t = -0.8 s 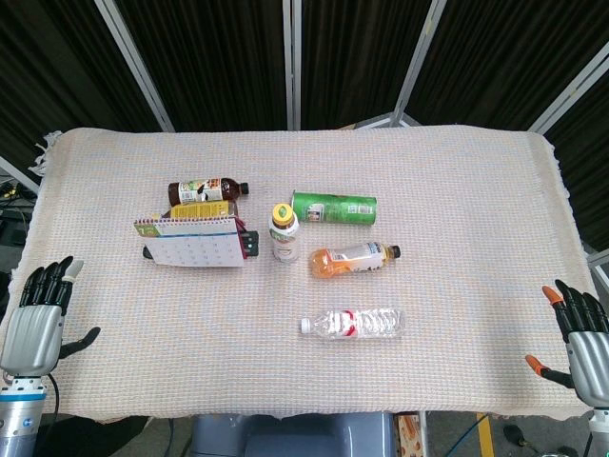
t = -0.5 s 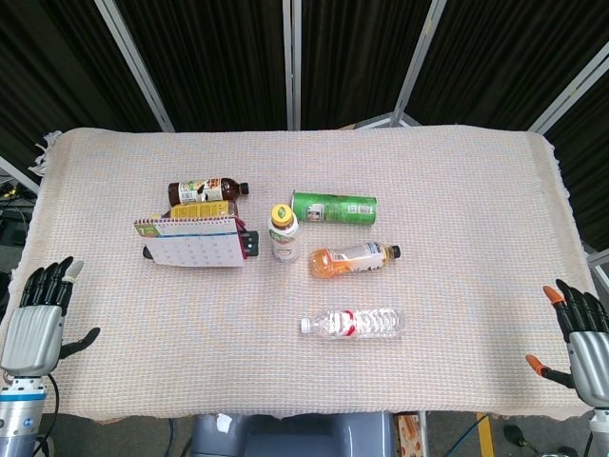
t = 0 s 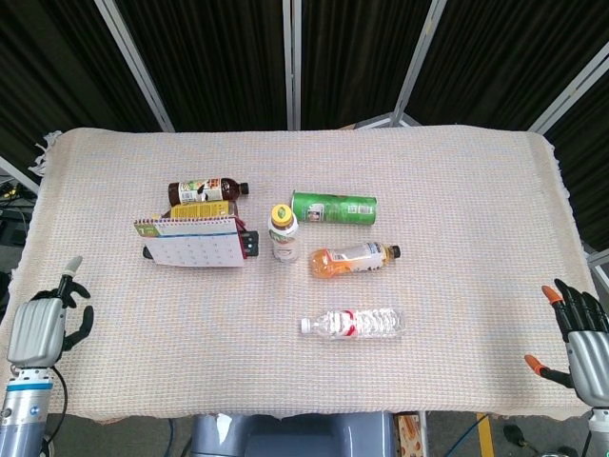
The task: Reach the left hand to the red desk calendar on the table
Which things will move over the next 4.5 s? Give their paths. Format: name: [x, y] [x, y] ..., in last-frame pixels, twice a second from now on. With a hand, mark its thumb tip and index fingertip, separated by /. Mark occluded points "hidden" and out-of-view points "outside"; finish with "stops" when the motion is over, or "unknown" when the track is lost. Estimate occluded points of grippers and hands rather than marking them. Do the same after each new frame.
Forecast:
red desk calendar: [193, 241] [193, 241] [193, 241] [193, 241] [193, 242] [193, 242] [187, 212] [192, 213] [196, 233] [195, 232]
left robot hand: [89, 308]/[80, 257] [117, 292]/[122, 262] [151, 288]/[157, 261] [149, 287]/[155, 260] [167, 282]/[172, 254] [180, 272]/[184, 248] [162, 246]/[165, 200] [166, 267]/[159, 198] [165, 268]/[161, 203] [163, 266]/[156, 200]

